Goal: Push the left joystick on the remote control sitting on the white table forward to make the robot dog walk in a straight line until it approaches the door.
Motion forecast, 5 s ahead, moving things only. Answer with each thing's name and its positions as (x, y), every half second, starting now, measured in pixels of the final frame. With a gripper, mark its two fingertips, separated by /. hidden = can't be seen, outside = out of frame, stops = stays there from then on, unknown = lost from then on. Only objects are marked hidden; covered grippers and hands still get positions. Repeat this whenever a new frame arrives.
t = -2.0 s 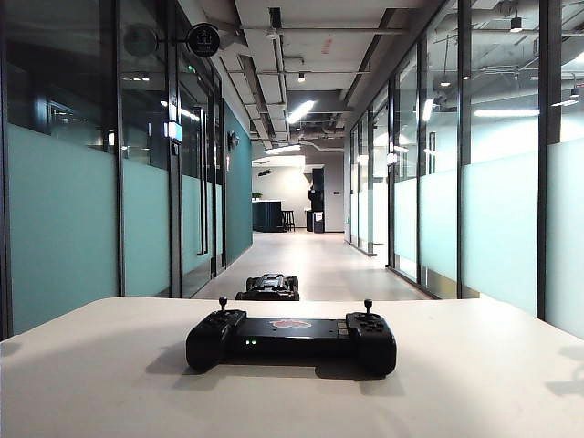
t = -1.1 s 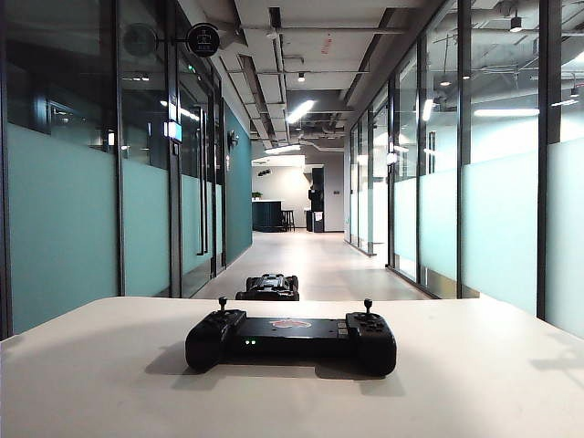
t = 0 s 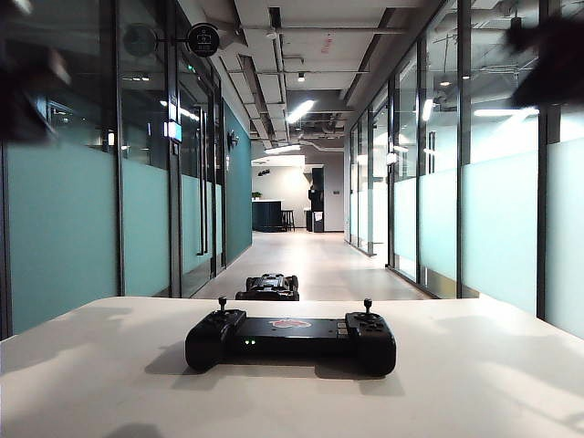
black remote control: (291, 340) (291, 340) (291, 340) (291, 340) (291, 340) (291, 340) (287, 341) (277, 354) (304, 342) (317, 335) (318, 335)
robot's left gripper: (51, 138)/(51, 138) (128, 191)/(128, 191) (166, 197)/(166, 197) (171, 196)/(171, 196) (172, 196)/(172, 196) (172, 196)/(172, 196) (172, 196)/(172, 196) (173, 200)/(173, 200) (180, 234)/(180, 234) (217, 291)/(217, 291) (250, 300)/(250, 300)
robot's right gripper: (507, 102)/(510, 102) (440, 205)/(443, 205) (396, 279)/(422, 281) (342, 303)/(414, 309) (334, 333)/(402, 340) (325, 352)/(392, 357) (339, 352)/(388, 355) (343, 349)/(382, 351) (360, 340)/(400, 342) (375, 334)/(415, 340) (375, 335)/(415, 340)

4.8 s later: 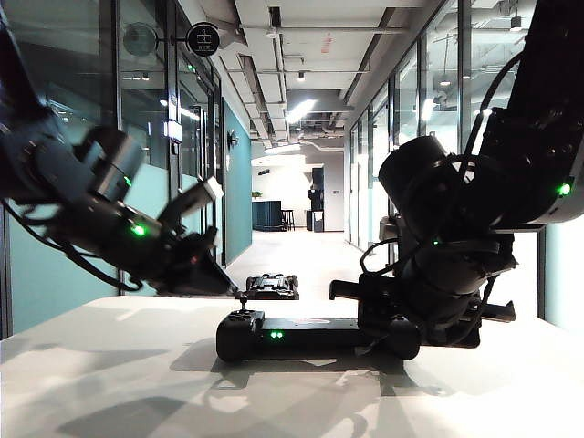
black robot dog: (269, 288) (269, 288) (270, 287) (270, 283) (270, 276) (274, 270) (278, 262) (281, 256) (282, 252) stops
robot's left gripper: (237, 292)/(237, 292) (254, 301)/(254, 301) (252, 303)/(252, 303) (253, 304)/(253, 304) (253, 305)/(253, 305) (253, 305)/(253, 305) (253, 305)/(253, 305) (253, 305)/(253, 305) (253, 305)/(253, 305) (236, 273)/(236, 273) (203, 210)/(203, 210)
robot's right gripper: (375, 335)/(415, 340) (375, 335)/(415, 341) (374, 335)/(414, 341) (374, 335)/(414, 341) (374, 335)/(414, 341) (373, 335)/(413, 341) (373, 335)/(413, 341) (373, 335)/(413, 341) (373, 335)/(413, 341) (374, 337)/(414, 341) (361, 326)/(417, 330)

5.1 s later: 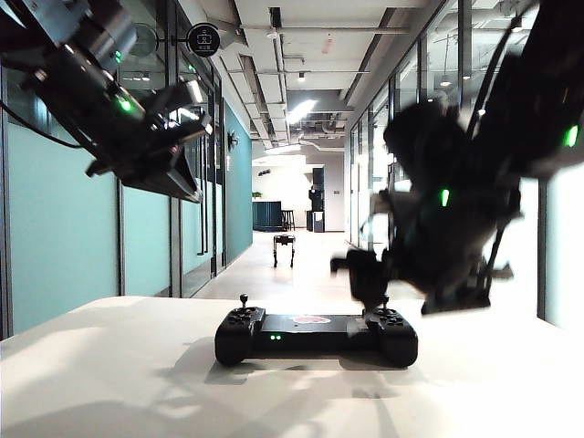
robot's left gripper: (200, 199)/(200, 199) (157, 184)/(157, 184) (79, 155)/(79, 155) (12, 163)/(12, 163) outside outside outside outside outside outside outside
robot's right gripper: (364, 314)/(420, 316) (408, 226)/(412, 226) (462, 168)/(466, 168) (514, 161)/(517, 161) (524, 171)/(528, 171) (524, 131)/(528, 131) outside outside outside outside outside

